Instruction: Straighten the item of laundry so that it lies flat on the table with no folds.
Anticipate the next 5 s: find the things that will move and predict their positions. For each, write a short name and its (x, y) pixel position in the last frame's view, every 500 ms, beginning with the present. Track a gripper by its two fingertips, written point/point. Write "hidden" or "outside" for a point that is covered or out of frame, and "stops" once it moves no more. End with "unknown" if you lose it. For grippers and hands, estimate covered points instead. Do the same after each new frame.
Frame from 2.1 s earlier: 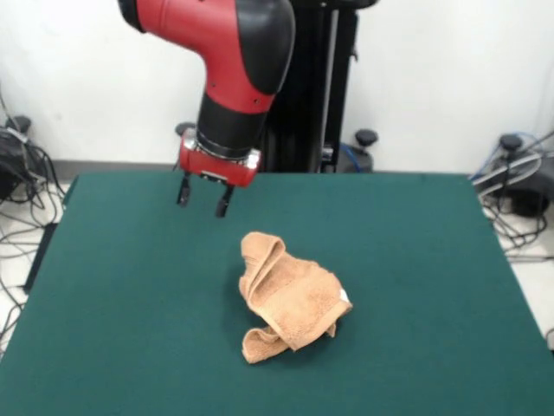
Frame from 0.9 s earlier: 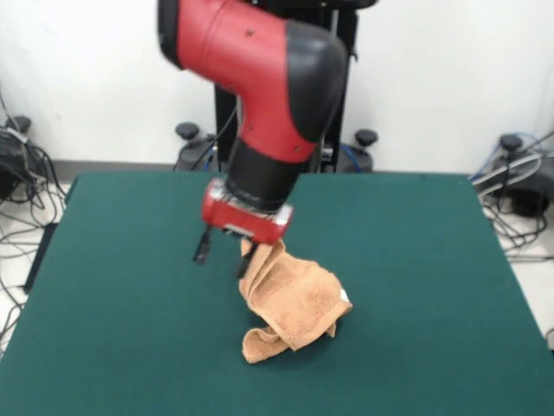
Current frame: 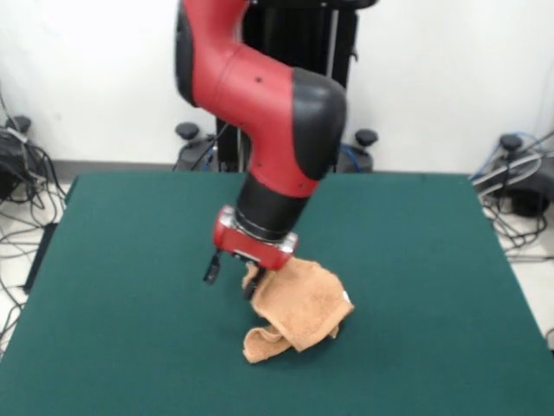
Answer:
orange towel: (293, 298) (300, 301) (299, 299) (298, 298) (297, 297) (295, 296) (290, 297) (285, 294) (287, 294) (286, 291) (274, 276)
gripper: (248, 298)/(220, 286) (275, 289)/(246, 277) (264, 268)/(234, 255) (270, 268)/(241, 256) (285, 264)/(260, 253) (269, 269)/(245, 258) (238, 266)/(213, 253) (234, 258)/(209, 244) (243, 253)/(229, 246) (230, 239)/(230, 239) (230, 215)/(230, 215)

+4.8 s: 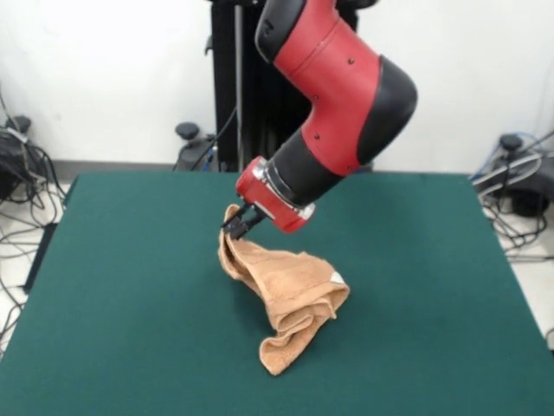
orange towel: (283, 289) (259, 258) (232, 286) (230, 302) stops
gripper: (227, 234)/(227, 234) (243, 169)/(243, 169) (270, 78)/(270, 78) (291, 40)/(291, 40) (254, 91)/(254, 91) (252, 129)/(252, 129) (255, 164)/(255, 164) (239, 169)/(239, 169) (223, 173)/(223, 173) (201, 146)/(201, 146) (209, 164)/(209, 164)

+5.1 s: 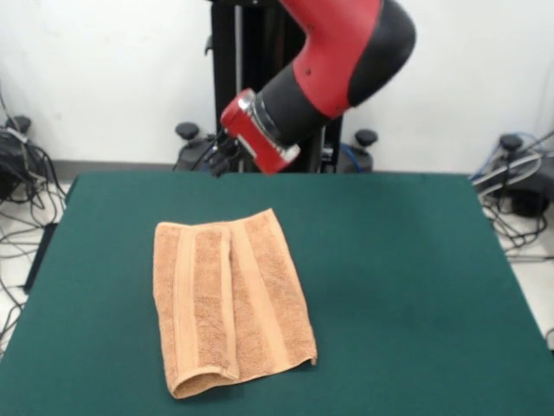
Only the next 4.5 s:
gripper: (208, 172)/(208, 172) (206, 203)/(206, 203) (200, 238)/(200, 238) (207, 273)/(207, 273) (230, 261)/(230, 261) (264, 262)/(264, 262) (254, 269)/(254, 269) (253, 286)/(253, 286) stops

